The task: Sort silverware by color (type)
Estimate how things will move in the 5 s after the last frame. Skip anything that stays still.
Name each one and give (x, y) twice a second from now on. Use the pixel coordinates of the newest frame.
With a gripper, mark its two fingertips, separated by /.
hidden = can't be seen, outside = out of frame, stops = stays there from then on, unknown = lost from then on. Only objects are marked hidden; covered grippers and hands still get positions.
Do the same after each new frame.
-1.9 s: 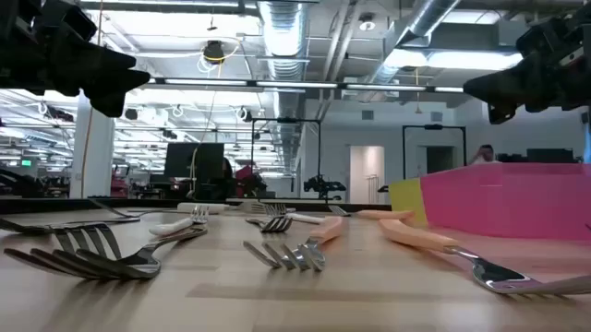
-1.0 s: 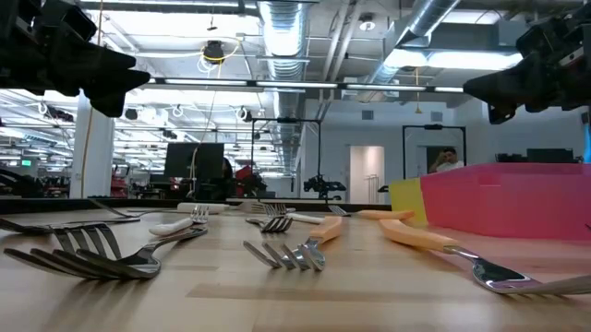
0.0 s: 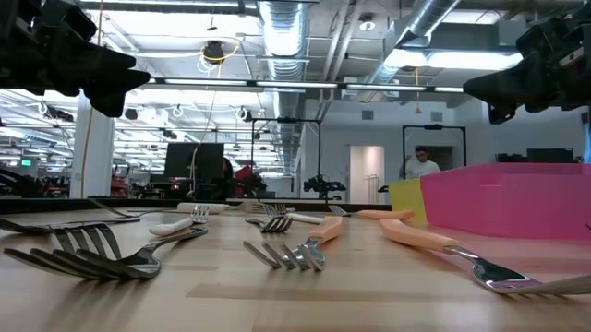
robot's left gripper: (147, 77)/(135, 65) (147, 77)/(135, 65) (147, 77)/(135, 65) (149, 71)/(136, 60) (149, 73)/(137, 59) (152, 36)/(143, 17) outside outside outside outside outside
robot's right gripper: (466, 88)/(463, 91) (466, 88)/(463, 92) (466, 86)/(463, 92) (463, 89)/(461, 94) (468, 62)/(465, 68) (468, 29)/(465, 35) outside/(462, 2) outside/(579, 3) outside outside outside

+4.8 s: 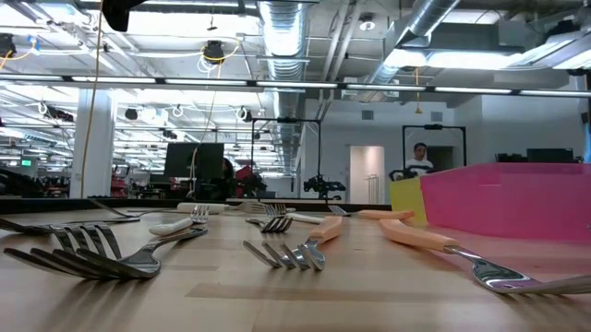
robot's left gripper: outside outside outside outside outside outside (167, 1)/outside (167, 0)/outside outside stops
robot's right gripper: outside outside outside outside outside (582, 142)/(578, 146) (313, 53)/(314, 57) outside outside outside outside

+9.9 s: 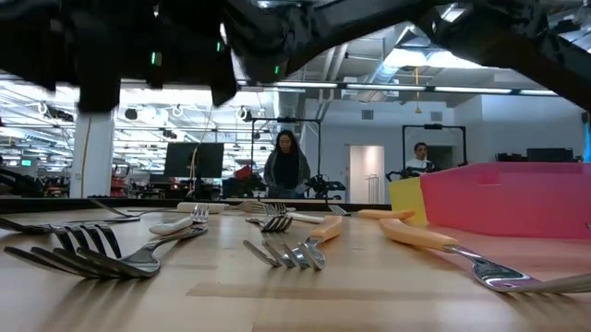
robot's left gripper: outside outside (164, 6)/outside (165, 17)/(165, 3) (161, 13)/outside outside outside outside outside outside outside
robot's right gripper: outside outside (326, 79)/(317, 90) (349, 58)/(340, 68) outside outside (310, 23)/(312, 37) (267, 112)/(284, 123) (247, 181)/(272, 185) (241, 198)/(269, 198) (239, 228)/(267, 225)

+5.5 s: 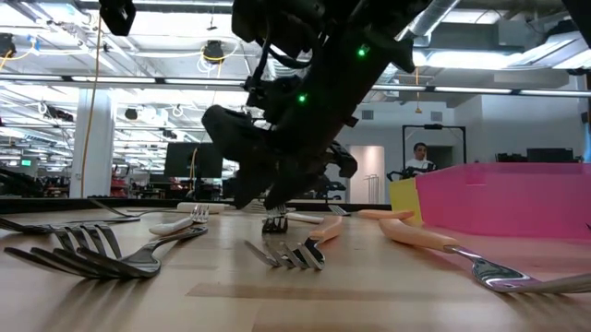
all-metal fork: (275, 224) (273, 225) (274, 226) (287, 224) (285, 219) (276, 206) (341, 175) (418, 141) (474, 116) hidden hidden
robot's right gripper: (238, 206)/(267, 207) (246, 227)/(276, 228) (259, 237)/(279, 237) (272, 242)/(274, 241) (256, 218)/(257, 218) (256, 208)/(257, 208) (293, 156)/(293, 156) (392, 136)/(392, 136) (472, 120)/(472, 121) (523, 158)/(523, 158) (535, 199)/(535, 199)

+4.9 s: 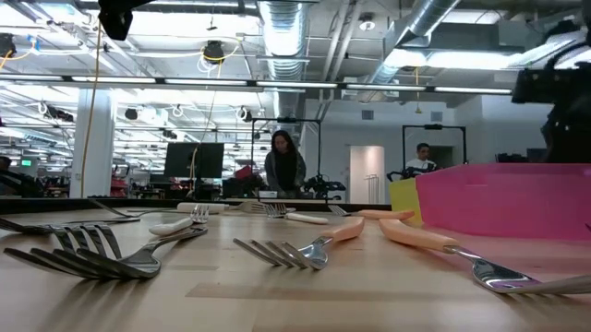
robot's right gripper: (533, 191)/(533, 191) (551, 217)/(550, 216) (557, 222)/(556, 221) (562, 224)/(559, 222) (511, 155)/(510, 159) (393, 64)/(398, 73) (322, 129)/(332, 135) (284, 164)/(302, 167) (278, 200)/(297, 198) (279, 206)/(298, 205) (291, 218)/(308, 215)

